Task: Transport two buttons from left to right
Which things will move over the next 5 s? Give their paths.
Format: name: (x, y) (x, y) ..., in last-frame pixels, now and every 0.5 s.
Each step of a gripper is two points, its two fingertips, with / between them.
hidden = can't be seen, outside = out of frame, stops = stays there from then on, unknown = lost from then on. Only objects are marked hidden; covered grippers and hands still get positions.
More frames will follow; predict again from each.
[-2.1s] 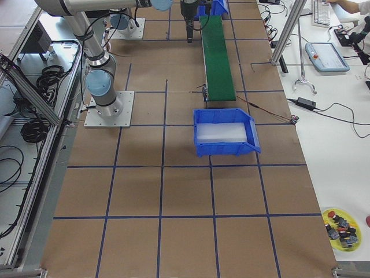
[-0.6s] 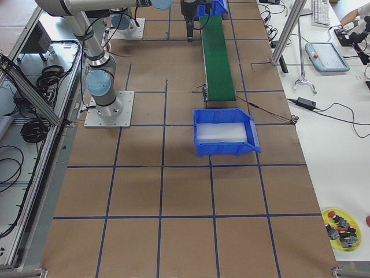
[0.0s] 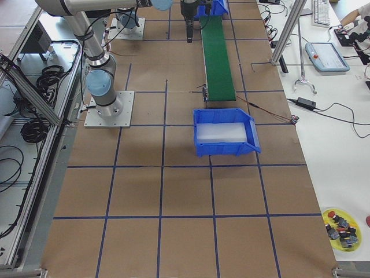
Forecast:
robot's left gripper: outside outside outside outside outside/(194, 4) (195, 4)/(194, 9) (194, 6)/(194, 11) (196, 5)/(196, 8) outside outside outside

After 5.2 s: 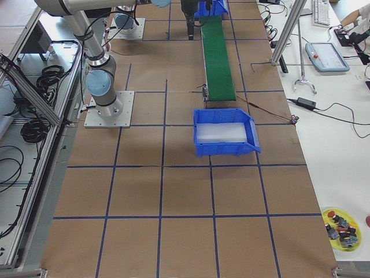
yellow-capped push button: hidden hidden (213, 22) (213, 23) (214, 25) (214, 27) (214, 29) (214, 31) (214, 33) (215, 35) (215, 37)
robot's left gripper: outside/(218, 1) (214, 14)/(215, 17) (211, 22)/(212, 25) (211, 21)/(213, 26) (215, 9)/(218, 15) outside outside outside outside outside/(212, 5) (211, 4)/(212, 10)

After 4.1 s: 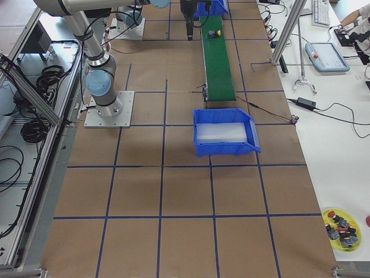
yellow-capped push button: (214, 34) (215, 36) (215, 38) (215, 40) (215, 42) (216, 44) (216, 47) (217, 49) (217, 51) (218, 53) (218, 55)
robot's left gripper: outside (212, 0)/(212, 6) (211, 4)/(212, 10) (211, 5)/(211, 9) (210, 7)/(210, 9) (211, 1)/(211, 3) outside outside (216, 1)/(217, 3) (216, 10)/(217, 12) (214, 17)/(214, 19)

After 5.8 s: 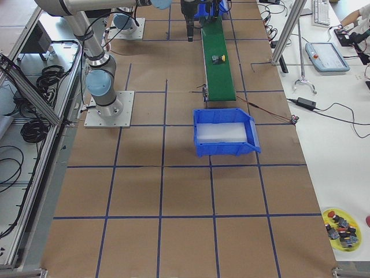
yellow-capped push button: (219, 59) (219, 61) (219, 64) (219, 66) (220, 68) (220, 70) (221, 73) (221, 76) (223, 80) (226, 85) (229, 91)
robot's left gripper: (214, 18)/(215, 21) (218, 6)/(219, 13) outside outside outside stops
robot's right gripper: (190, 30)/(190, 41) (193, 32)/(193, 43) (208, 39)/(209, 51) (221, 47)/(222, 58) (220, 52)/(220, 64) (221, 58)/(221, 70) (221, 64)/(222, 76) (221, 68)/(221, 80) (220, 75)/(220, 81) (224, 73)/(225, 78) (228, 79)/(229, 85)

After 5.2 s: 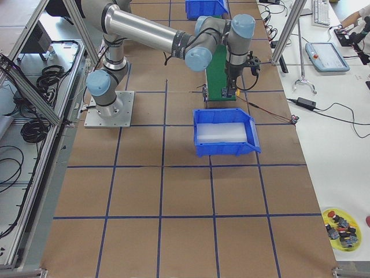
yellow-capped push button: (230, 93) (227, 113) (222, 121) (218, 127) (213, 133) (216, 137) stops
red-capped push button: hidden (214, 39) (214, 41) (214, 42) (214, 44) (214, 46) (215, 48) (215, 50) (216, 52) (216, 54) (216, 56)
robot's right gripper: (228, 90)/(229, 96) (225, 111)/(226, 118) (217, 124)/(218, 131) (212, 129)/(213, 136) (212, 131)/(213, 138) (214, 128)/(216, 140) (222, 118)/(224, 133) (230, 95)/(232, 110) (225, 69)/(224, 83) (219, 56)/(218, 69) (215, 49)/(214, 60)

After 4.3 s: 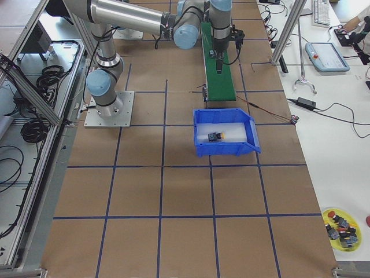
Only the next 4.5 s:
red-capped push button: (216, 54) (216, 56) (216, 58) (217, 60) (217, 63) (218, 65) (218, 67) (218, 70) (219, 72) (219, 75)
robot's right gripper: (220, 60)/(219, 73) (216, 49)/(215, 61) (213, 51)/(212, 62) (217, 57)/(216, 68) (220, 62)/(220, 74) (223, 66)/(222, 77) (223, 66)/(223, 78) (222, 67)/(221, 79) stops

